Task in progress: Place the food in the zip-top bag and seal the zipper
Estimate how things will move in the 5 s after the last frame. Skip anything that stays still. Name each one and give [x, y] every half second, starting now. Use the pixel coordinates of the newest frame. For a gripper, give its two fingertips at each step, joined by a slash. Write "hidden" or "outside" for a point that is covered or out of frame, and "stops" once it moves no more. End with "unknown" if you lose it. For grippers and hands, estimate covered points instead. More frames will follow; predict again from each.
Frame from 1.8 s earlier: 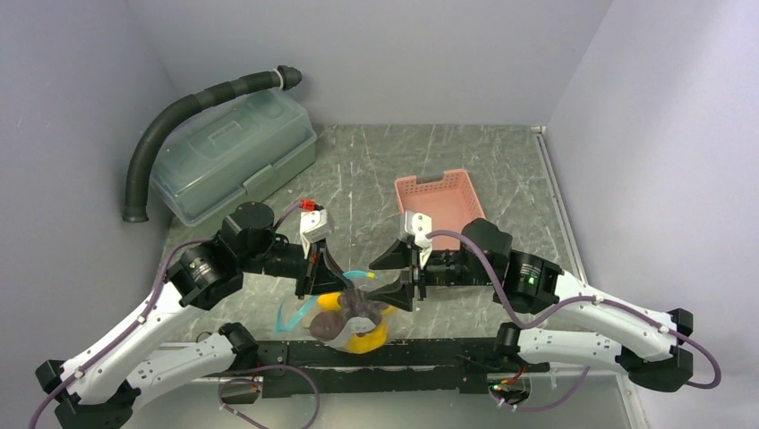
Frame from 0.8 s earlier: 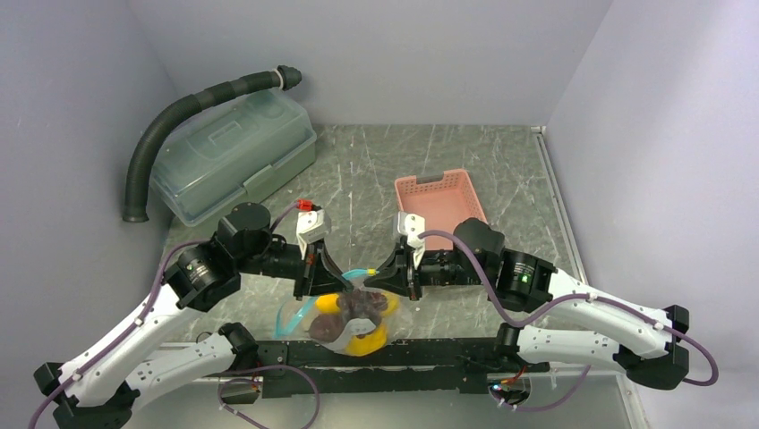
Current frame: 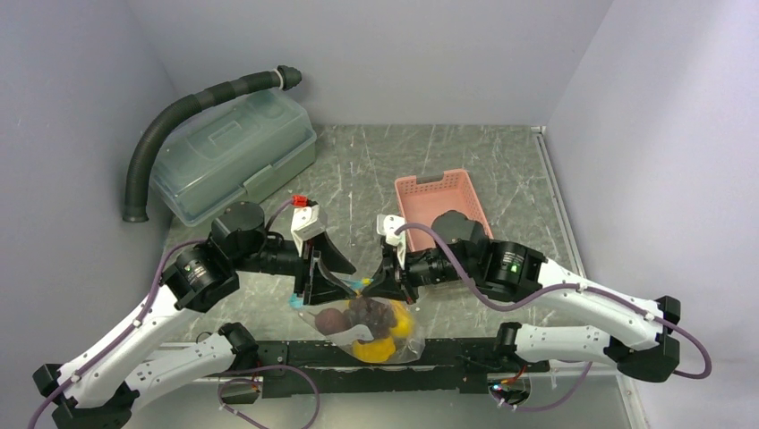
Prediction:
clear zip-top bag of fruit with blue zipper: [364, 322] [358, 328] [355, 326] [359, 325] [365, 319] [372, 309] [389, 293] [394, 280] [400, 267] [411, 253] [414, 251]
robot's left gripper: [355, 271]/[356, 294] [360, 266]/[360, 287] [362, 275]/[362, 284] [362, 282]/[362, 282] [361, 280]/[361, 280] [360, 277]/[360, 277] [358, 276]/[358, 276] [353, 276]/[353, 276] [348, 276]/[348, 276] stops
robot's right gripper: [363, 293]/[363, 292] [358, 298]/[358, 298] [357, 298]/[357, 298] [357, 295]/[357, 295] [364, 289]/[364, 289] [377, 272]/[377, 272] [398, 250]/[398, 249] [409, 233]/[409, 233] [420, 219]/[420, 219] [438, 204]/[438, 204] [442, 202]/[442, 202]

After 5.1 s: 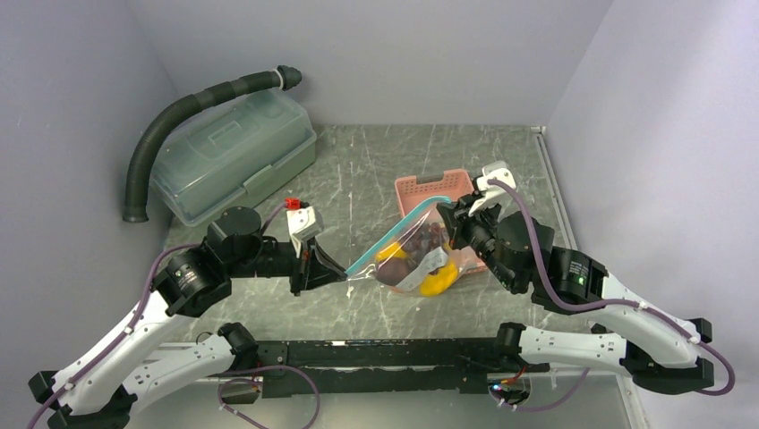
clear zip-top bag of fruit with blue zipper: [414, 251] [417, 243] [413, 246] [389, 268] [383, 292] [373, 294] [366, 294] [365, 289] [362, 281] [346, 258] [332, 237]
robot's left gripper: [346, 274]/[346, 275] [329, 249]/[342, 273] [323, 231]/[343, 263] [331, 227]/[347, 264] [338, 230]/[349, 271] [348, 246]/[352, 287] [350, 252]/[354, 290] [355, 263]/[357, 277] [358, 265]/[358, 265] [344, 247]/[344, 247] [330, 215]/[330, 215]
robot's right gripper: [441, 202]/[441, 202] [430, 206]/[431, 206] [417, 215]/[417, 215] [397, 231]/[397, 231] [381, 261]/[381, 261] [372, 268]/[372, 268] [367, 260]/[367, 260] [367, 259]/[367, 259] [370, 255]/[371, 253] [402, 239]/[419, 217] [414, 236]/[435, 218]

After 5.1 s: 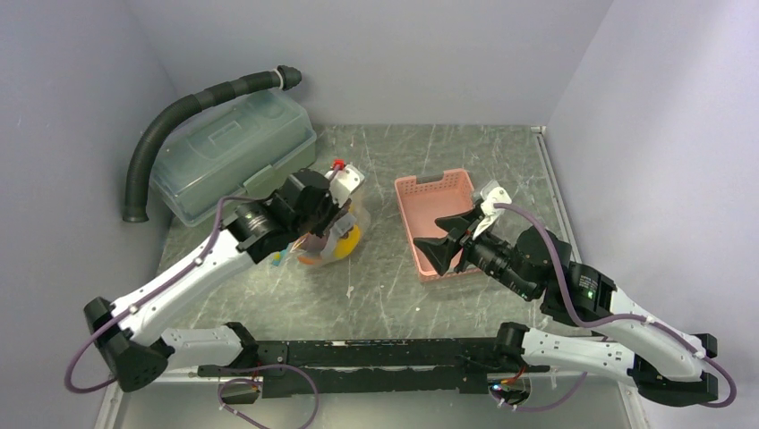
clear zip-top bag of fruit with blue zipper: [328, 232] [328, 219] [339, 221] [349, 243] [352, 252] stops
robot's left gripper: [327, 210]/[327, 210] [331, 195]/[331, 195] [355, 218]/[355, 218] [356, 244]/[363, 252] [359, 257]/[374, 272] [346, 251]/[368, 272] [326, 240]/[357, 264] [288, 212]/[324, 224] [268, 211]/[304, 217] [269, 219]/[303, 229] [271, 223]/[304, 235]
robot's right gripper: [414, 238]/[434, 220] [417, 239]/[437, 221] [424, 241]/[445, 220] [420, 242]/[443, 220] [417, 240]/[442, 219] [414, 239]/[442, 220] [405, 225]/[434, 212] [440, 197]/[470, 195] [453, 206]/[483, 203] [449, 221]/[479, 212] [453, 225]/[483, 213]

